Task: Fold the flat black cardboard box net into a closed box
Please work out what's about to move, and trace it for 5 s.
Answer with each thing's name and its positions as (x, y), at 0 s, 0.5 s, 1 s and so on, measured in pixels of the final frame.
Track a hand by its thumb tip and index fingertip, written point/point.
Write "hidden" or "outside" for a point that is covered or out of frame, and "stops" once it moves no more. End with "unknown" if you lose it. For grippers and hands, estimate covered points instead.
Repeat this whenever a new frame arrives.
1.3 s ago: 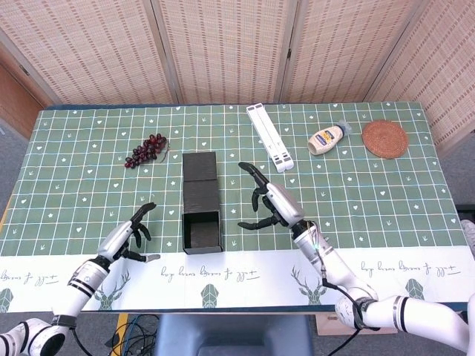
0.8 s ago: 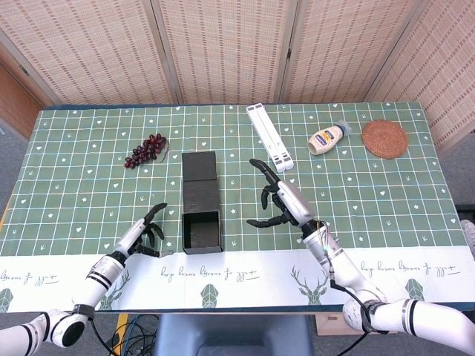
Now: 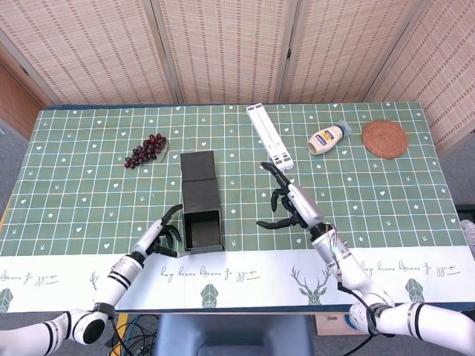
black cardboard box: (202, 204) (201, 202) (198, 200) (202, 209) (211, 231) (210, 240) (205, 238) (200, 236) (198, 236) (199, 231) (199, 228)
left robot hand: (189, 253)/(182, 206) (192, 251)/(184, 210) (185, 251)/(179, 211) (183, 263)/(181, 218) (189, 273)/(191, 227) (190, 265)/(192, 223) (185, 252)/(185, 214) (183, 249)/(178, 211) (181, 250)/(171, 204) (160, 254)/(155, 202) (150, 256)/(147, 202)
right robot hand: (257, 222)/(261, 164) (260, 225)/(265, 169) (258, 223)/(264, 171) (241, 220)/(245, 172) (221, 217)/(215, 169) (206, 223)/(196, 173) (192, 239)/(187, 188) (197, 246)/(180, 196) (201, 248)/(181, 201) (206, 244)/(187, 212) (206, 240)/(190, 217)

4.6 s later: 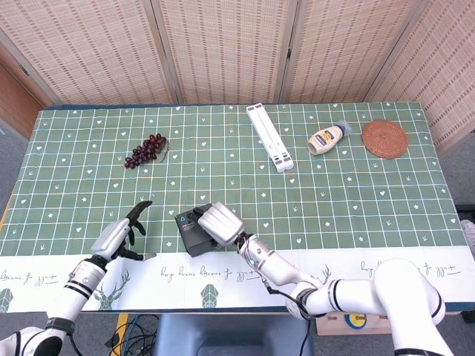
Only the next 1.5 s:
left robot hand: (155, 254)/(151, 202) (149, 256)/(146, 202) (134, 250)/(131, 194) (84, 242)/(75, 190)
right robot hand: (207, 243)/(189, 215) (206, 239)/(191, 218) (229, 228)/(206, 205) (315, 216)/(307, 186)

